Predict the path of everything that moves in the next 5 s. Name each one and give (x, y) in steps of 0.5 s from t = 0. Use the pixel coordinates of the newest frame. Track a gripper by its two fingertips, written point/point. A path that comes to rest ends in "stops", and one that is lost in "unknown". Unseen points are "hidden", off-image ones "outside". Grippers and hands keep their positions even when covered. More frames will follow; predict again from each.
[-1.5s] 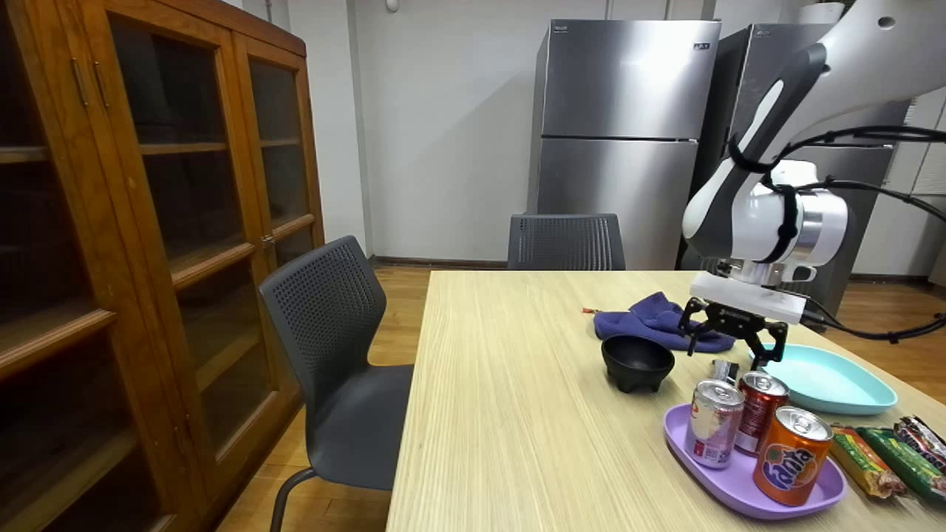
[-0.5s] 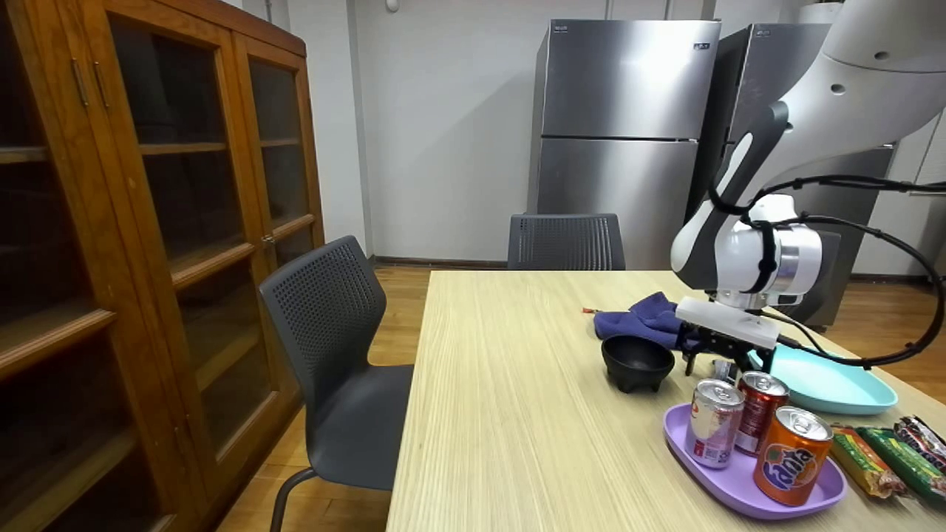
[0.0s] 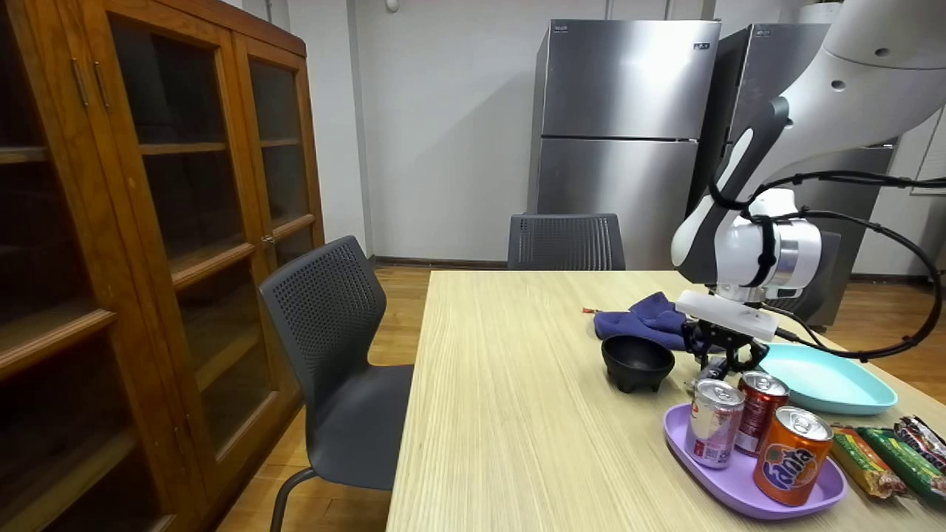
black and silver candy bar: (709, 378) (727, 361) (744, 344) (778, 339) (804, 345) (810, 355) (808, 370) (813, 378) stops
gripper: (721, 384)/(704, 377) (719, 365)/(706, 359) (742, 345)/(728, 339) (789, 348)/(774, 342) (817, 355)/(802, 349) (823, 359)/(807, 353) (821, 367)/(804, 360) (834, 371)/(787, 352) (844, 362)/(783, 339) (863, 382)/(791, 359) (899, 407)/(815, 385)

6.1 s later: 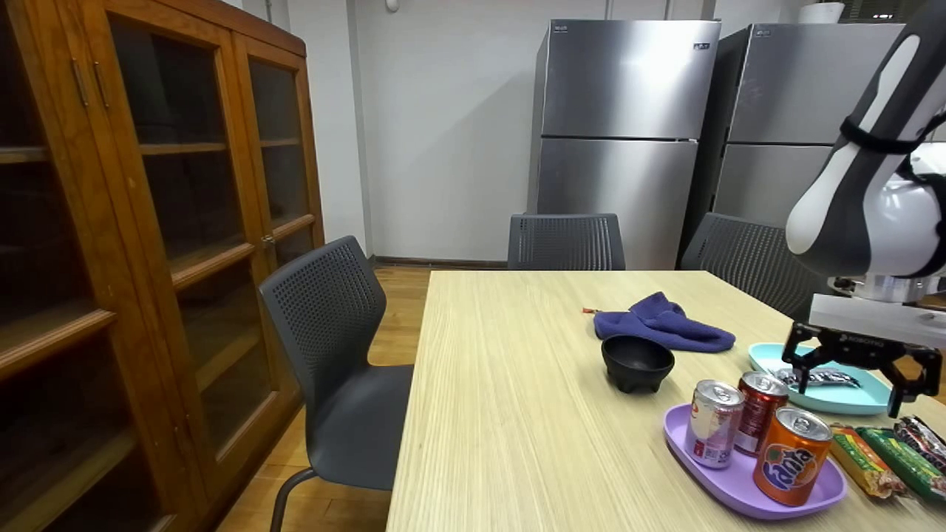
orange and green granola bar: (863, 461) (863, 461) (863, 461) (863, 461) (863, 461) (859, 459) (856, 457) (852, 448) (847, 411) (840, 370) (829, 355)
gripper: (888, 412)/(805, 393) (905, 432)/(820, 414) (918, 454)/(830, 436) (912, 458)/(826, 441) (898, 453)/(815, 437) (886, 453)/(806, 436) (875, 456)/(819, 443) (863, 448)/(827, 440) (860, 408)/(826, 399) (854, 369)/(822, 359) (847, 356)/(818, 344)

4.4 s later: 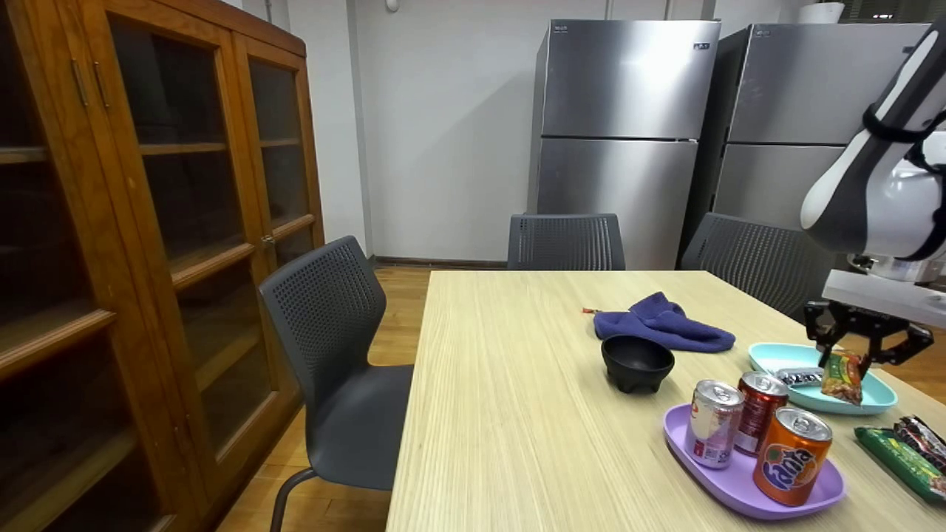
orange and green granola bar: (844, 377) (830, 355) (829, 362) (833, 376) (834, 381) (835, 387) stops
gripper: (857, 377)/(824, 367) (847, 355)/(817, 344) (852, 368)/(825, 355) (860, 385)/(834, 371) (863, 395)/(829, 376) (877, 379)/(820, 348) (896, 377)/(827, 350) (926, 399)/(846, 380) outside/(881, 413) outside/(890, 431) outside/(880, 440)

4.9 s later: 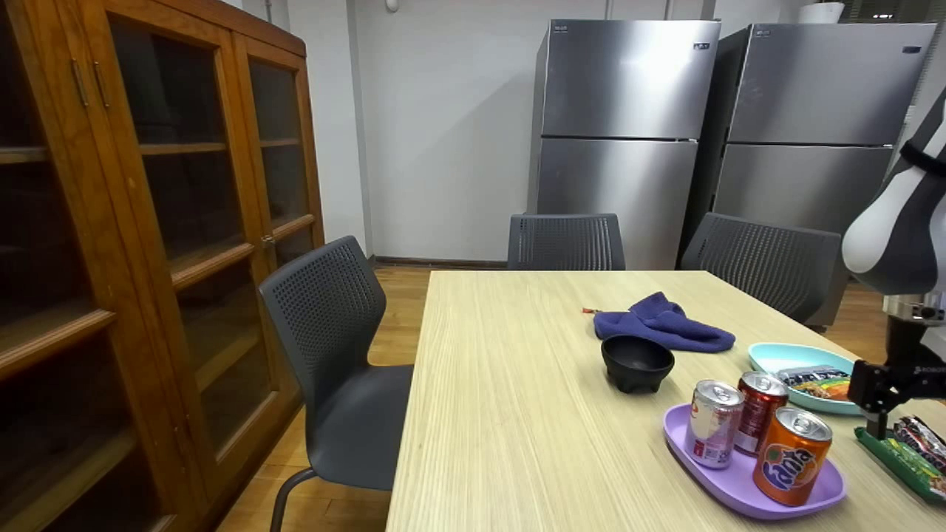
green granola bar: (906, 464) (906, 464) (906, 464) (906, 464) (906, 464) (897, 462) (891, 440) (874, 407) (845, 377) (823, 355) (811, 349)
gripper: outside/(881, 439) (945, 446)/(874, 445) (941, 458)/(868, 454) (938, 462)/(864, 455) (935, 465)/(862, 456) (912, 468)/(869, 463) (900, 450)/(872, 446) (884, 409)/(855, 405) (851, 383)/(823, 374) (833, 364)/(807, 352) (828, 363)/(806, 350)

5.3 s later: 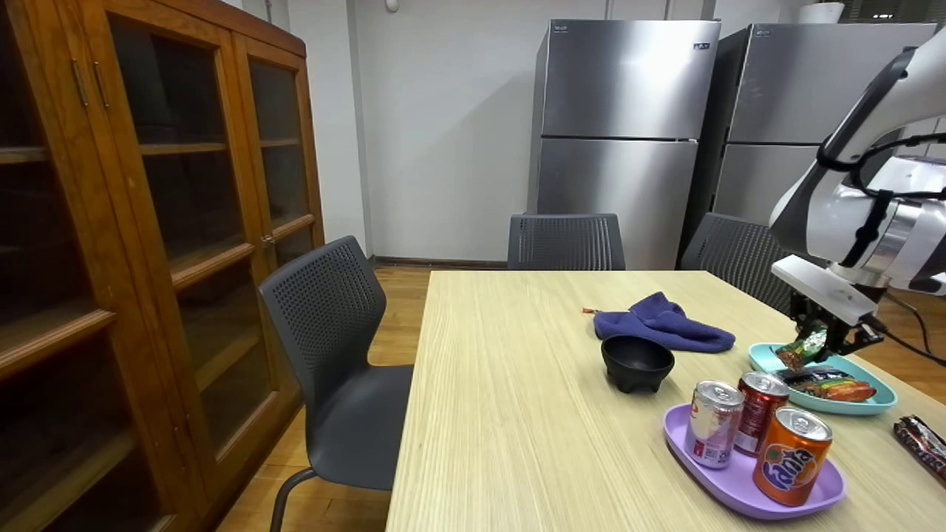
gripper: (820, 361)/(801, 347) (809, 365)/(793, 351) (803, 365)/(786, 349) (816, 363)/(780, 329) (830, 345)/(788, 313) (884, 353)/(821, 324) outside/(868, 356) outside/(907, 390) outside/(927, 408) outside/(919, 422) outside/(906, 429)

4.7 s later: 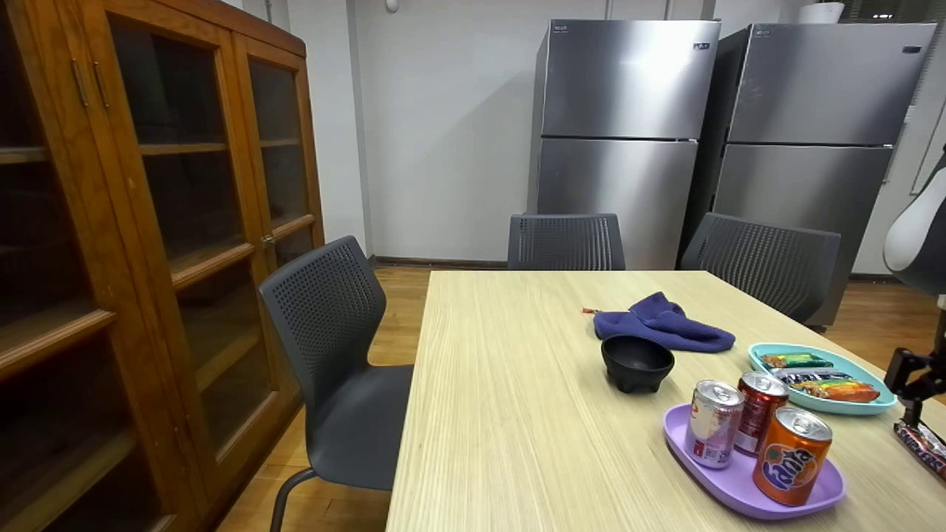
dark brown candy bar: (927, 446) (927, 446) (927, 446) (929, 447) (933, 449) (935, 441) (930, 414) (872, 377) (844, 352) (827, 357) (818, 364)
gripper: outside/(917, 425) outside/(901, 430) outside/(893, 437) outside/(896, 443) outside/(917, 454) (945, 451)/(924, 446) (932, 413)/(915, 410) (874, 379)/(860, 374) (849, 356)/(836, 351) (834, 360)/(822, 355) (832, 366)/(816, 358)

